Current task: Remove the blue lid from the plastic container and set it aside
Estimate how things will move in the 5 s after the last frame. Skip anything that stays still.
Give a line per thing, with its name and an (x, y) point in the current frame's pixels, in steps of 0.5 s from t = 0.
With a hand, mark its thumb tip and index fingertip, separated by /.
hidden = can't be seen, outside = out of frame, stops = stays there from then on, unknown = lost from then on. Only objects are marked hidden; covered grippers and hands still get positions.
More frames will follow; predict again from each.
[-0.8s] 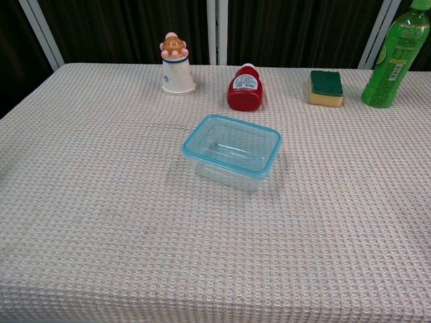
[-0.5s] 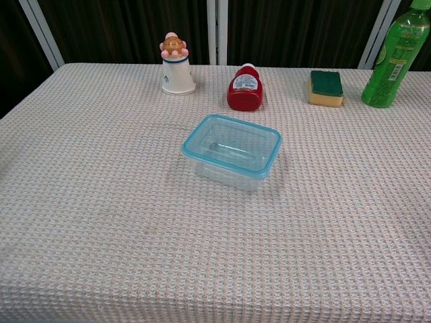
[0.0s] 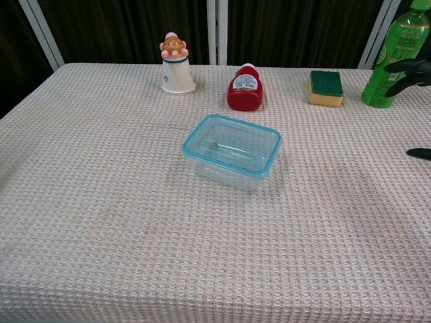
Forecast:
blue plastic lid: (232, 144) (228, 143) (203, 141) (193, 140) (193, 140) (192, 137) (195, 136) (200, 139) stops
clear plastic container: (231, 155) (227, 153) (203, 151) (194, 149) (194, 149) (193, 147) (195, 146) (200, 149) stops
left robot hand: outside outside (44, 146)/(84, 58) (120, 155)/(163, 75) (179, 167)/(216, 97) (178, 166)/(207, 105) (182, 166)/(209, 109) (187, 168)/(213, 116) (190, 170)/(214, 118) stops
right robot hand: (407, 152)/(387, 95) (273, 151)/(253, 99) (276, 132)/(256, 79) (344, 123)/(324, 64) (392, 129)/(371, 66) (389, 140)/(366, 77) (348, 167)/(324, 113) (269, 167)/(253, 127) (243, 172)/(229, 136) (233, 174)/(215, 141) (230, 170)/(211, 139)

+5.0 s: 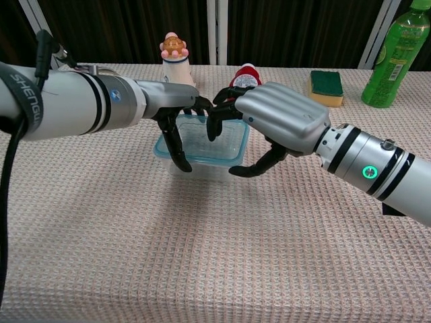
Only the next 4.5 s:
blue plastic lid: (202, 139) (202, 138) (204, 137) (205, 137) (205, 136) (207, 128) (215, 121) (240, 110) (294, 117) (323, 144)
left robot hand: (191, 171)/(214, 117) (192, 172)/(215, 117) (194, 174)/(216, 117) (196, 175)/(217, 118) (196, 177)/(218, 119) (194, 175)/(219, 112) (182, 168)/(211, 101) (147, 144)/(173, 75) (77, 113)/(87, 36) outside
right robot hand: (230, 170)/(211, 139) (230, 166)/(214, 134) (231, 164)/(215, 132) (233, 161)/(216, 129) (234, 155)/(218, 125) (228, 143)/(224, 126) (223, 132)/(238, 126) (236, 119)/(265, 115) (293, 121)/(310, 115) (364, 138)/(351, 102)

